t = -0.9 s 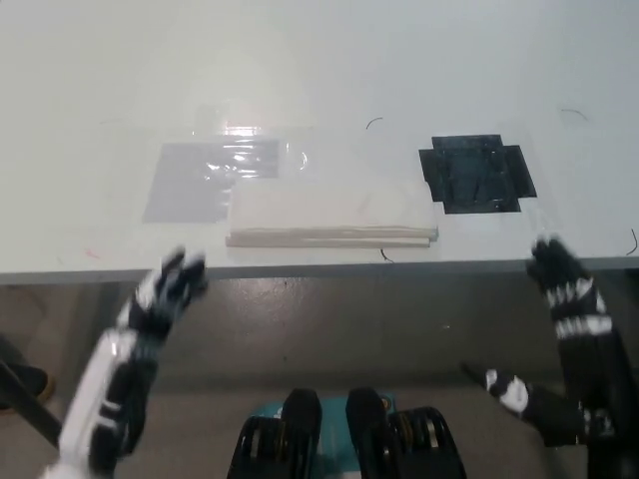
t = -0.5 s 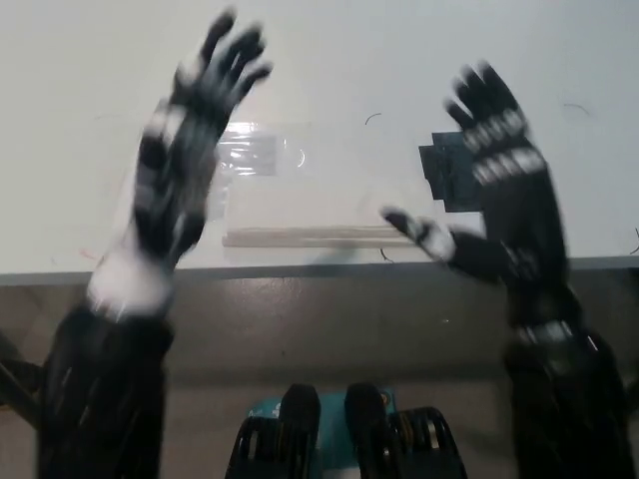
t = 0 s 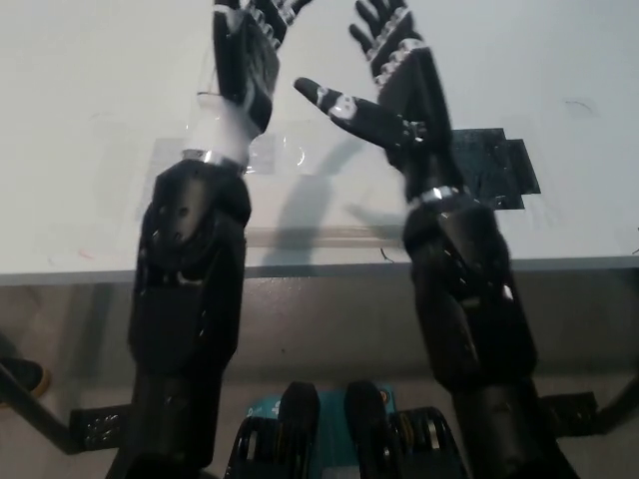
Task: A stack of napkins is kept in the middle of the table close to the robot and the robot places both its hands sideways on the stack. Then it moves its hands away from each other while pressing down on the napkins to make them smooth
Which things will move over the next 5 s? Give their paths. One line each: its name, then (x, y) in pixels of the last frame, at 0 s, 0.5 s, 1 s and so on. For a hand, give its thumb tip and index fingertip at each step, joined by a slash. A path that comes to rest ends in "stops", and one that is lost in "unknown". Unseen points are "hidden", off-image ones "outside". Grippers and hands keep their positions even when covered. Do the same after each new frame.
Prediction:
left robot hand: outside (255, 12)/(289, 19) (262, 53)/(289, 61) (270, 111)/(294, 115) (266, 129)/(291, 132) (225, 116)/(249, 122) (169, 117)/(195, 125) (137, 121)/(165, 114) (125, 229)/(160, 192) (158, 308)/(183, 294) (190, 316)/(206, 326)
right robot hand: (299, 84)/(387, 0) (285, 120)/(347, 48) (298, 169)/(356, 115) (307, 175)/(364, 121) (313, 175)/(370, 122) (357, 164)/(415, 114) (394, 161)/(455, 116) (428, 139)/(497, 80) (470, 237)/(554, 159) (460, 349)/(544, 249) (439, 385)/(515, 277)

